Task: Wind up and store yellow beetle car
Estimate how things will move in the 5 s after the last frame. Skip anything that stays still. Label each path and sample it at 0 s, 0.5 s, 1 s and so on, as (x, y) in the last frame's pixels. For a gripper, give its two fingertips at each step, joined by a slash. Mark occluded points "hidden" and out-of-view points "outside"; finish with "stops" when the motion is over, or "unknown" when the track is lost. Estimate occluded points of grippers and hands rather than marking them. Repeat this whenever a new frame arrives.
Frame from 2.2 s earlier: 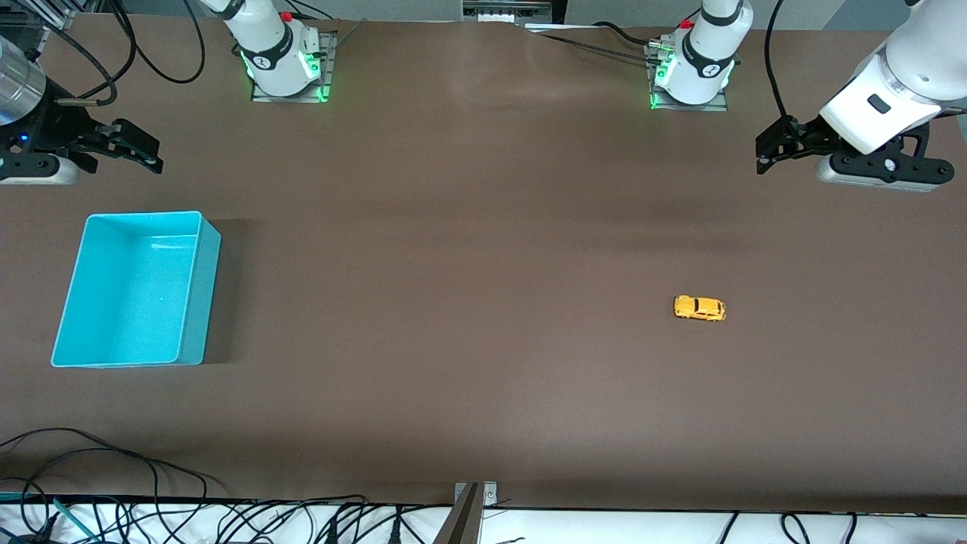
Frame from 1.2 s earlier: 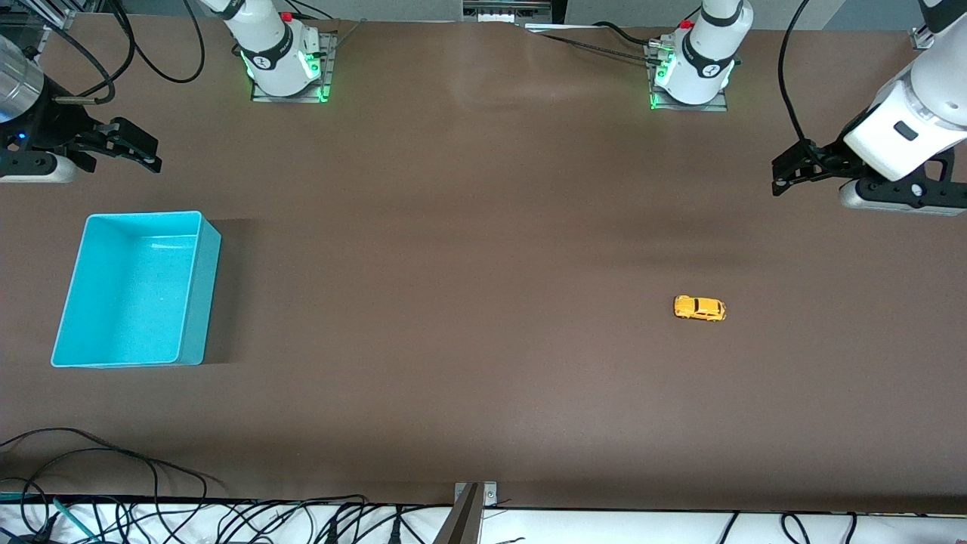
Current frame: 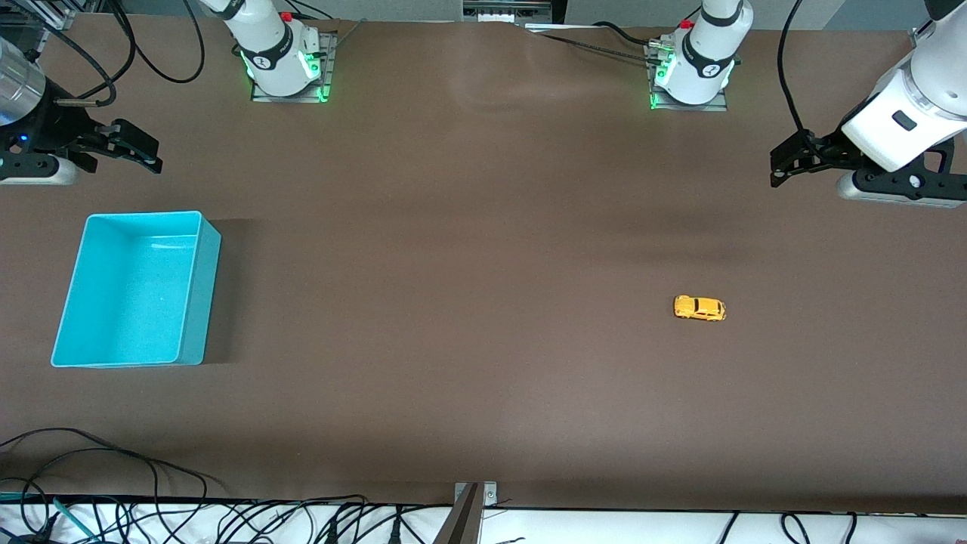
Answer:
robot's left gripper: (775, 181)/(837, 187) (777, 182)/(839, 188) (776, 185)/(837, 191) (758, 203)/(813, 218) (737, 240)/(780, 272) (708, 269)/(731, 309) (704, 276)/(715, 316) (705, 281)/(708, 320) (701, 287)/(704, 324) (697, 298)/(698, 316) (698, 298)/(699, 316)

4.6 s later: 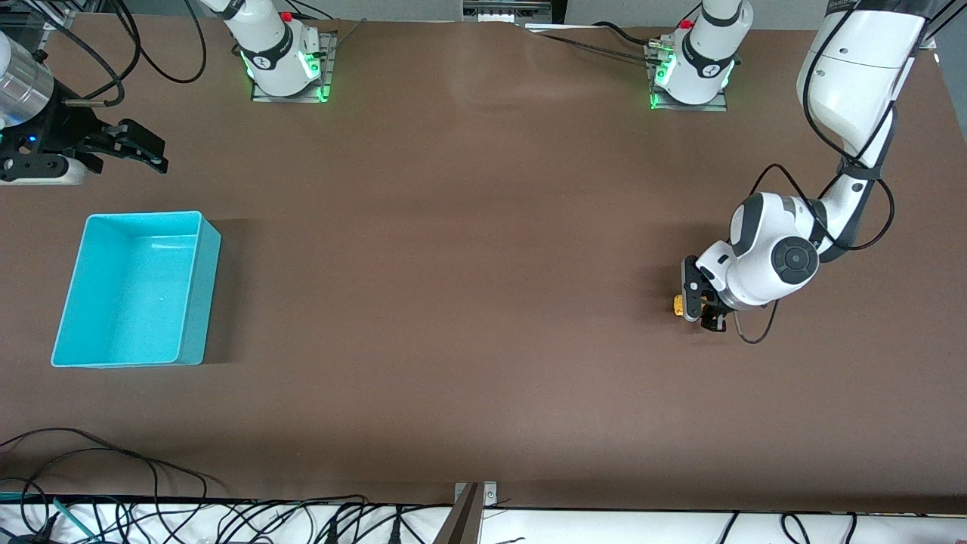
yellow beetle toy car: (698, 307) (703, 308) (740, 309) (772, 310) (791, 311) (798, 311) (785, 310) (696, 309) (489, 306) (288, 305) (256, 305)
robot's left gripper: (697, 298)/(698, 316) (700, 298)/(701, 316) (727, 300)/(728, 318) (777, 303)/(779, 321) (790, 303)/(792, 322) (797, 304)/(799, 322) (804, 297)/(808, 323) (825, 278)/(828, 321) (823, 279)/(826, 326) (832, 266)/(841, 316) (858, 250)/(882, 300)

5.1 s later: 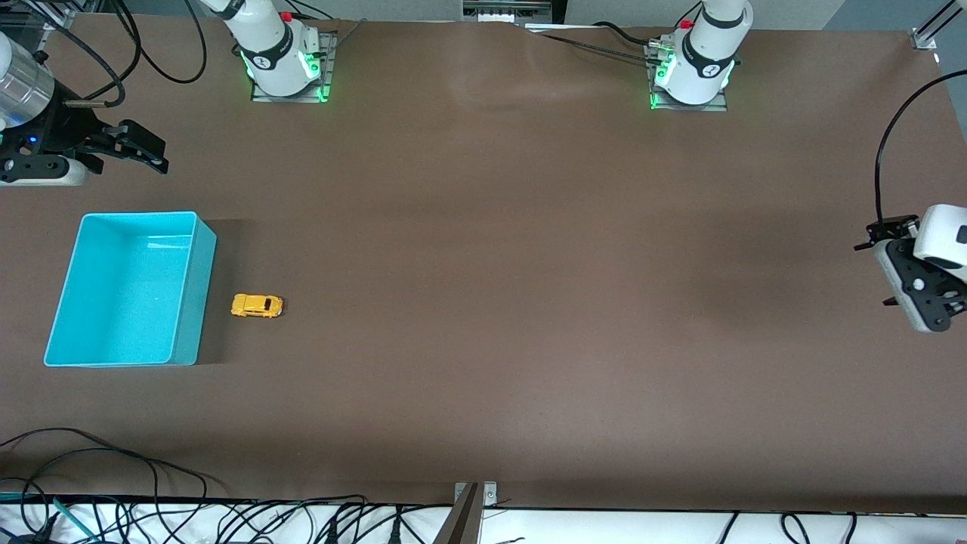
robot's left gripper: (862, 248)/(889, 297) (833, 211)/(877, 253) (800, 201)/(859, 224) (790, 179)/(849, 195) stops
robot's right gripper: (103, 168)/(162, 168) (102, 168)/(161, 168) (116, 186)/(173, 183) (160, 238)/(213, 233) (214, 285)/(253, 256) (234, 309)/(259, 272) (247, 306)/(266, 271) (247, 313)/(261, 276) (255, 318)/(267, 282) (260, 313)/(267, 292) (252, 303)/(258, 283)

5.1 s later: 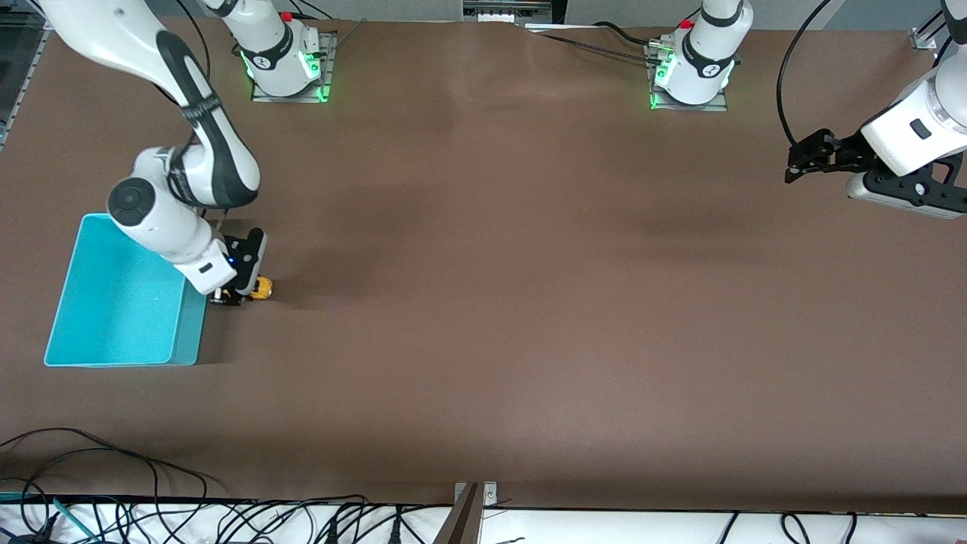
yellow beetle toy car: (248, 289) (197, 257) (143, 239) (135, 237) (136, 241) (138, 245) stops
robot's right gripper: (248, 297)/(254, 277) (203, 268)/(206, 246) (148, 252)/(146, 231) (144, 243)/(136, 226) (141, 251)/(131, 236) (147, 254)/(138, 239) (144, 261)/(129, 232) (130, 262)/(116, 229) (125, 250)/(123, 209) (123, 242)/(140, 197) (121, 227)/(165, 194)

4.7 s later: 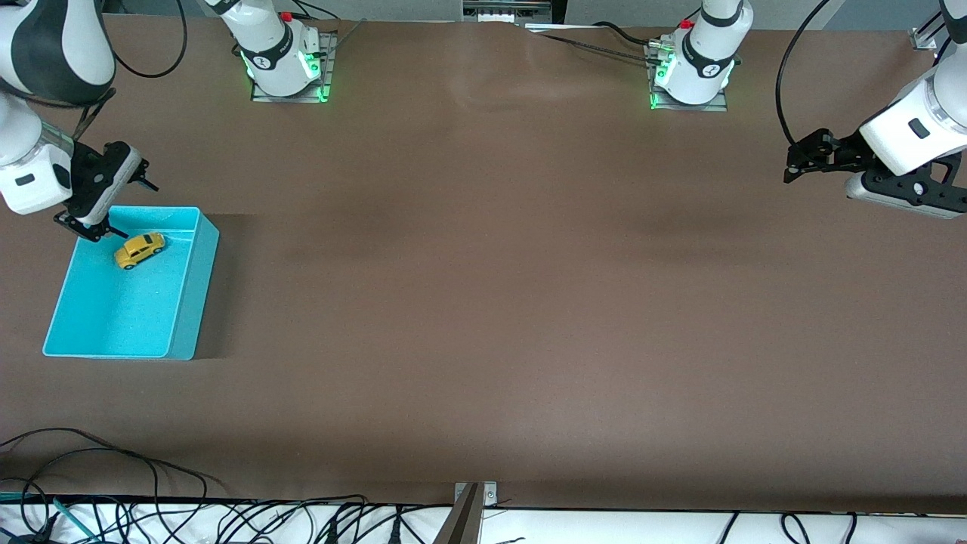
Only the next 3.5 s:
robot's right gripper: (125, 234)/(153, 191) (122, 223)/(170, 196) (119, 207)/(176, 190) (113, 209)/(173, 197) (117, 200)/(176, 189) stops

